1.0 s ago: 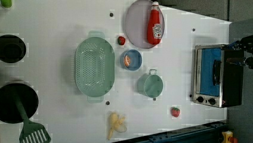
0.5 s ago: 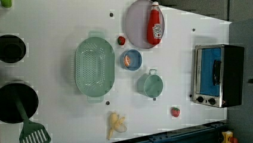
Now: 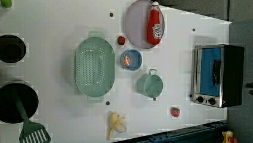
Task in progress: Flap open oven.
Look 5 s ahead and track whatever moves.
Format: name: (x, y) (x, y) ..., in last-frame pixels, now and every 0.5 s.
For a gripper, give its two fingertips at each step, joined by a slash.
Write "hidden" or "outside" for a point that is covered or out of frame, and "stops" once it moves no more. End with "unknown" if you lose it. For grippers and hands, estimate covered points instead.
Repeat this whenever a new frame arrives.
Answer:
blue oven door with black handle: (210, 72) (210, 72) (210, 72) (210, 72) (210, 72) (210, 72) (210, 72) (210, 72) (208, 72) (202, 71) (193, 71)
robot gripper: (245, 86)/(247, 85) (230, 94)/(231, 90) (226, 81)/(227, 79) (226, 76)/(227, 74) (222, 76)/(223, 75) (218, 76)/(219, 74) (216, 75)/(217, 73) (215, 74)/(216, 73) (210, 73)/(211, 71) (199, 72)/(200, 70) (185, 72)/(186, 71)

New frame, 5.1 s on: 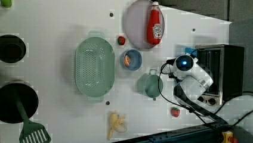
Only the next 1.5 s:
robot gripper: (182, 72)/(183, 71) (188, 66)/(189, 64) (194, 60)/(194, 57) (200, 54)/(200, 50)

